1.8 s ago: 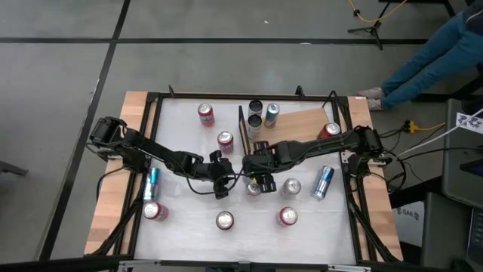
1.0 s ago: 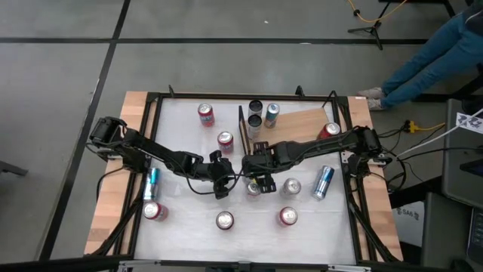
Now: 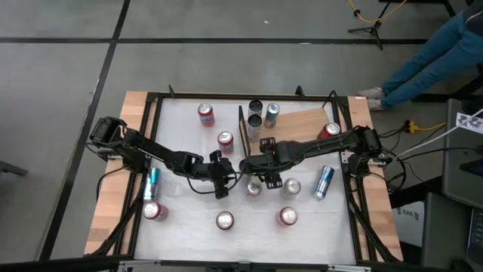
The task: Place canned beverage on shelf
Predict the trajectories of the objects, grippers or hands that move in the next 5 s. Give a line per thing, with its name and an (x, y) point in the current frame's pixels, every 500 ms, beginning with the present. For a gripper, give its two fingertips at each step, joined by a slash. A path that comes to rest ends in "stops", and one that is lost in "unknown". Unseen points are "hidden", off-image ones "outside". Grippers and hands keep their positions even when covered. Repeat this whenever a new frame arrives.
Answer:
robot's left gripper: (234, 174)/(235, 177) (234, 173)/(235, 177) (236, 172)/(237, 176) (238, 172)/(239, 176) (237, 166)/(238, 170) (236, 162)/(238, 166) (236, 173)/(237, 177) (236, 165)/(237, 169) (233, 163)/(234, 167) (236, 173)/(237, 177) (236, 168)/(237, 172)
robot's right gripper: (267, 172)/(265, 154) (279, 169)/(279, 151) (264, 169)/(268, 151) (257, 162)/(263, 144) (253, 168)/(258, 151) (255, 171)/(258, 153) (254, 166)/(259, 148) (252, 173)/(255, 154) (254, 174)/(256, 156) (255, 166)/(259, 148) (252, 171)/(255, 153)

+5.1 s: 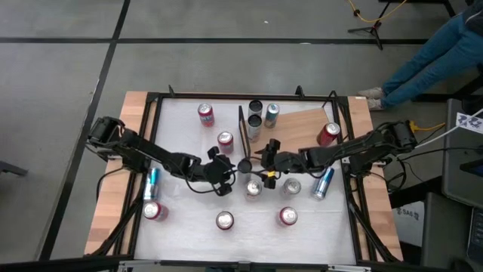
robot's right gripper: (252, 172)/(255, 153) (251, 176)/(252, 157) (255, 168)/(259, 150) (251, 168)/(255, 150) (250, 177)/(251, 159) (253, 171)/(256, 152) (253, 168)/(256, 150) (251, 172)/(253, 153) (252, 168)/(255, 148) (249, 168)/(249, 146) (241, 179)/(240, 158)

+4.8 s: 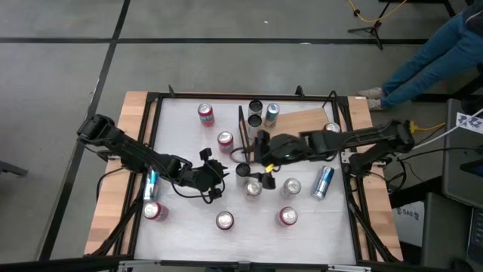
silver can with black top: (243, 175) (243, 175) (243, 175) (243, 175) (243, 174) (246, 171) (253, 165) (269, 157) (267, 148) (263, 146) (259, 144)
robot's right gripper: (244, 175)/(243, 153) (241, 182)/(239, 162) (241, 180)/(241, 161) (241, 182)/(241, 163) (242, 179)/(241, 166) (243, 177)/(243, 163) (254, 166)/(252, 151) (271, 160)/(269, 146) (264, 150)/(263, 137) (261, 148)/(260, 135) (259, 147)/(258, 134)

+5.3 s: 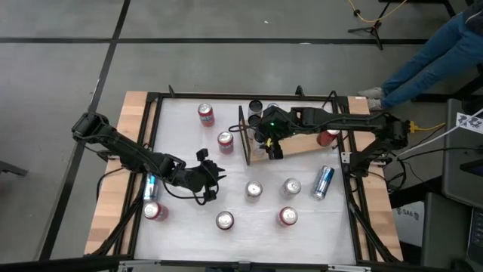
robot's left gripper: (225, 171)/(226, 175) (225, 171)/(226, 175) (225, 171)/(226, 175) (225, 167)/(226, 171) (220, 166)/(221, 170) (218, 164)/(220, 169) (209, 161)/(216, 170) (178, 174)/(189, 181) (151, 183)/(165, 190) stops
robot's right gripper: (260, 148)/(258, 132) (260, 143)/(259, 127) (267, 141)/(265, 124) (279, 146)/(277, 129) (285, 146)/(283, 129) (292, 145)/(291, 127) (298, 164)/(297, 147) (295, 174)/(292, 157) (292, 175)/(290, 158) stops

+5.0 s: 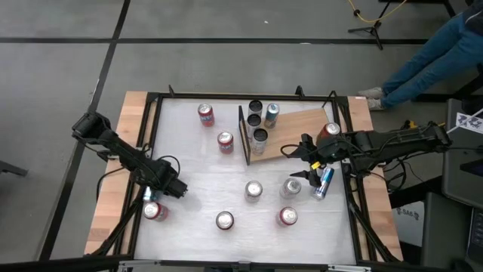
slim light blue can: (152, 185) (160, 187) (164, 188) (193, 160) (200, 159) (211, 156) (222, 159) (232, 161) (236, 162) stops
robot's left gripper: (148, 184)/(162, 189) (158, 186)/(169, 191) (167, 182)/(177, 186) (186, 167)/(195, 171) (202, 154)/(210, 161) (213, 151)/(220, 160) (227, 155)/(232, 166) (236, 156)/(239, 168) stops
robot's right gripper: (290, 175)/(288, 158) (290, 175)/(288, 158) (290, 175)/(288, 158) (284, 170)/(283, 153) (276, 161)/(275, 145) (263, 155)/(265, 141) (260, 156)/(263, 142) (260, 156)/(262, 145) (250, 160)/(254, 149) (239, 162)/(246, 150) (238, 164)/(245, 152)

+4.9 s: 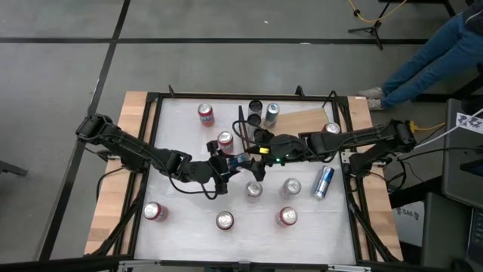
slim light blue can: (236, 162) (236, 162) (237, 162) (242, 164) (247, 165) (256, 161) (272, 147) (284, 134) (278, 127) stops
robot's right gripper: (239, 163)/(246, 151) (234, 167)/(242, 155) (232, 164)/(239, 153) (233, 166)/(238, 157) (240, 166)/(245, 157) (259, 170)/(262, 160) (284, 158)/(284, 145) (283, 142)/(282, 130) (278, 137)/(277, 126) stops

